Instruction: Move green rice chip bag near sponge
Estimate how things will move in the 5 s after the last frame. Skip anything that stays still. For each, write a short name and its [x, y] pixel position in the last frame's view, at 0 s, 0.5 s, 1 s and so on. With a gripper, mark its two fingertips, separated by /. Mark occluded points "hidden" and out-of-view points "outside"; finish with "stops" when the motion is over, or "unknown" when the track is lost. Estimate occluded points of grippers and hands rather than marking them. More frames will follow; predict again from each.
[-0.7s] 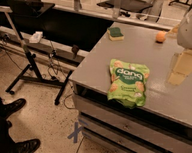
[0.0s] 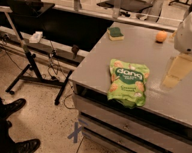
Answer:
green rice chip bag: [128, 83] [128, 83] [128, 83] [128, 83] [128, 82] [129, 81] [129, 79] [128, 74] [125, 65] [121, 56] [117, 52]
robot gripper: [164, 88]/[169, 38] [145, 95]/[164, 50] [132, 102]/[155, 61] [124, 105]/[145, 68] [122, 102]/[139, 71] [119, 99]/[133, 73] [119, 94]/[129, 75] [120, 85]/[126, 72] [118, 69]/[122, 62] [114, 57]/[118, 53] [109, 53]/[113, 48]

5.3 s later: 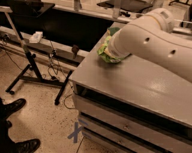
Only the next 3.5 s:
green rice chip bag: [113, 49] [116, 48] [118, 47] [119, 47] [118, 52] stops
robot gripper: [105, 51]/[108, 47] [108, 50]/[111, 46] [110, 49]/[114, 45] [112, 53]/[117, 43] [111, 64]/[122, 38] [119, 65]/[130, 35] [127, 65]/[138, 33] [133, 66]/[143, 31]

